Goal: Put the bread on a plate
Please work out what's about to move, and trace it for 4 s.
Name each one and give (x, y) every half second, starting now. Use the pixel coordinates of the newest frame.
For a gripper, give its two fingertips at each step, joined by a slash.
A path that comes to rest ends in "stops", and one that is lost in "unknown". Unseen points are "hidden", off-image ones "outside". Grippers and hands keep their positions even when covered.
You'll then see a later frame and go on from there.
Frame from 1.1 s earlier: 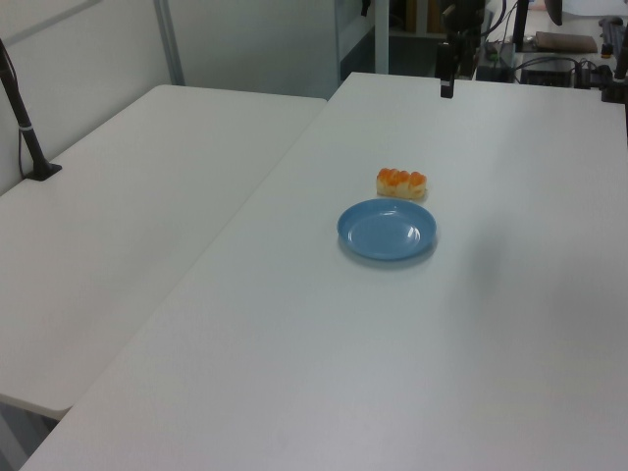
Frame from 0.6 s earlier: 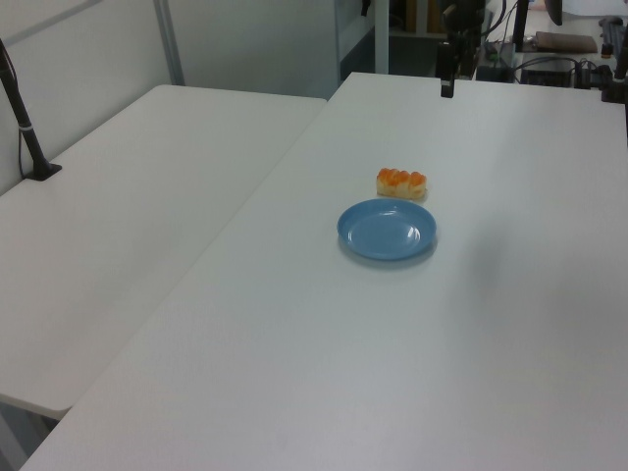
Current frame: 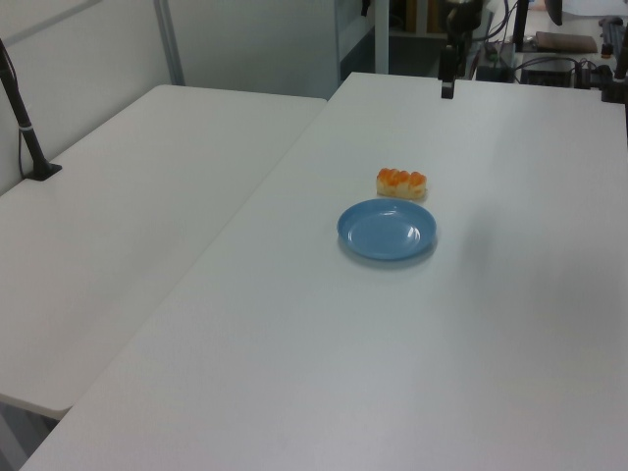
bread roll: (401, 184) (401, 184) (401, 184) (401, 184) (401, 182) (395, 182) (387, 184) (388, 218) (386, 215)
gripper: (459, 77)/(448, 98) (439, 111)/(429, 131) (421, 153)/(409, 173) (414, 161)/(401, 180) (413, 170)/(400, 187) (401, 178)/(395, 185) (390, 181)/(384, 189) (390, 216)/(385, 226) (390, 209)/(382, 223)

